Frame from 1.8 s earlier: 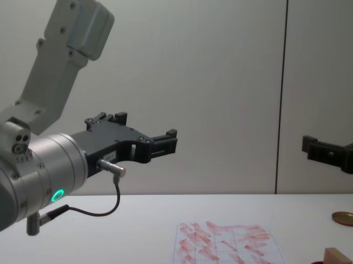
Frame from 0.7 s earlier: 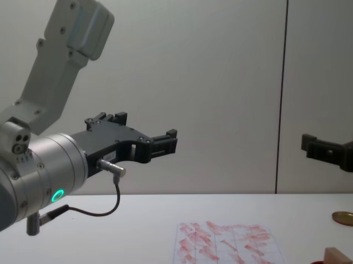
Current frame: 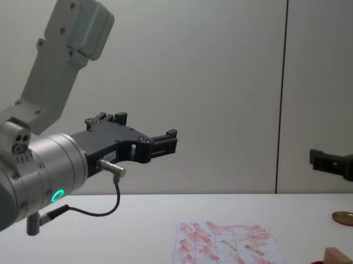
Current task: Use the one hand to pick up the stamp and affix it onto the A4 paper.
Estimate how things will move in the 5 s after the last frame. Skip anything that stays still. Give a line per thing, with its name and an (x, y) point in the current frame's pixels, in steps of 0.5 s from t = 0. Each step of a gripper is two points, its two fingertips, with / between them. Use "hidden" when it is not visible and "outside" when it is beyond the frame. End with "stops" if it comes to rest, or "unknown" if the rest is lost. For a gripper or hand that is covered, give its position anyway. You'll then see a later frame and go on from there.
wooden stamp: (338, 260) (338, 260) (338, 260) (338, 260) (338, 260) (338, 260) (338, 260) (321, 245) (294, 222) (267, 198) (249, 211)
right gripper: (313, 156)/(352, 146) (319, 182)/(352, 170) (325, 208)/(352, 195) (324, 227)/(352, 213) (323, 245)/(352, 230) (325, 254)/(352, 243) (329, 261)/(352, 254) (315, 249)/(335, 244) (289, 226)/(306, 221) (263, 202)/(277, 197) (246, 215)/(259, 210)

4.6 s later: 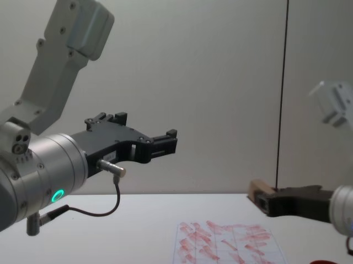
wooden stamp: (261, 193) (246, 215) (231, 237) (218, 256) (218, 262) (218, 263) (217, 258) (213, 216) (228, 174) (274, 168) (311, 190)
right gripper: (258, 197)/(271, 193) (242, 220)/(256, 215) (227, 242)/(240, 237) (214, 260)/(228, 256) (214, 263)/(228, 263) (214, 263)/(229, 263) (213, 262)/(228, 258) (208, 221)/(223, 216) (223, 179)/(237, 174) (269, 173)/(283, 168) (306, 195)/(320, 190)

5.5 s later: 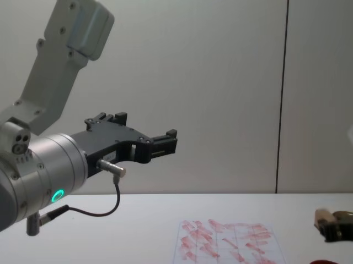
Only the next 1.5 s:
wooden stamp: (326, 221) (328, 244) (330, 256) (331, 257)
right gripper: (322, 226)/(336, 221) (323, 249)/(338, 243) (314, 259)/(340, 252) (303, 242)/(346, 230)

